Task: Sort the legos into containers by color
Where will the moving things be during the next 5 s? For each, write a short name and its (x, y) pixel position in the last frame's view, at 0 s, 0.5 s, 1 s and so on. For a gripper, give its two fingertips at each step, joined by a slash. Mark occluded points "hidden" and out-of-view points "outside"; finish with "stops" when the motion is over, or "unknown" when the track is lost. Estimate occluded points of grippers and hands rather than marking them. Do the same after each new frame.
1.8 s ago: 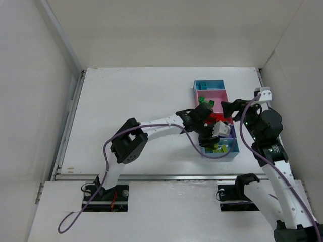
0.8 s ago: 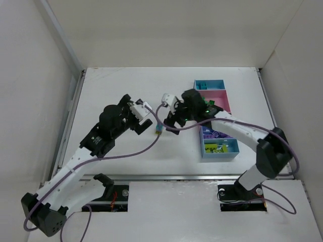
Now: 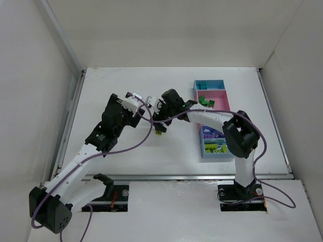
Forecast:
teal lego brick: hidden hidden hidden hidden hidden hidden hidden (161, 96) (192, 81) hidden hidden
robot's left gripper: (118, 102)/(136, 112) (118, 101)/(136, 112) (125, 103)/(140, 116) (137, 103)/(149, 119) (146, 94)/(157, 109) (150, 101)/(157, 112) (151, 102)/(155, 107) (151, 102)/(155, 107) (149, 109)/(152, 113) (148, 104)/(152, 108) (153, 103)/(156, 108)
robot's right gripper: (155, 129)/(160, 117) (157, 129)/(161, 118) (159, 124)/(161, 121) (154, 102)/(158, 99) (151, 103)/(155, 100) (151, 101)/(155, 98) (150, 102)/(154, 100) (160, 97)/(163, 96) (193, 79)/(197, 79) (208, 82)/(218, 85) (196, 85)/(211, 83)

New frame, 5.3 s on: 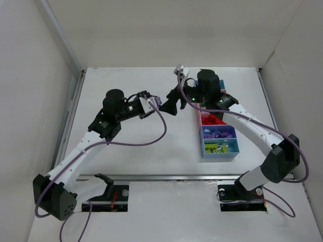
light purple lego brick: (158, 101) (163, 106) (162, 107) hidden hidden hidden hidden hidden hidden hidden hidden
robot's left gripper: (158, 98)/(161, 104) (163, 104)/(166, 110) (162, 106)/(164, 112) (162, 103)/(164, 109) (155, 97)/(163, 117) (158, 101)/(163, 113) (162, 104)/(164, 110) (157, 112)/(159, 117) (159, 112)/(162, 117) (167, 113)/(169, 117) (175, 110)/(177, 115)
robot's right gripper: (160, 107)/(167, 96) (166, 114)/(170, 103) (157, 111)/(163, 104) (156, 106)/(158, 105) (158, 106)/(161, 103) (159, 106)/(161, 103) (171, 102)/(173, 100) (204, 90)/(208, 91) (218, 103)/(223, 105) (220, 124)/(227, 126) (217, 122)/(232, 128)

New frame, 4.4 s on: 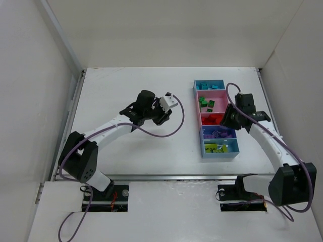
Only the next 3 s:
lime green lego brick: hidden hidden (196, 131) (211, 144) stops
robot's left gripper: (166, 113)/(169, 118) (173, 111)/(175, 116) (199, 127)/(198, 133) (213, 141)/(211, 148) (210, 116)/(213, 134) (126, 74)/(144, 80) (71, 100)/(92, 97)
robot's right gripper: (221, 123)/(227, 125) (217, 124)/(232, 130) (220, 110)/(236, 115) (225, 115)/(240, 121) (226, 115)/(242, 121) (227, 85)/(245, 90) (240, 74)/(258, 82)

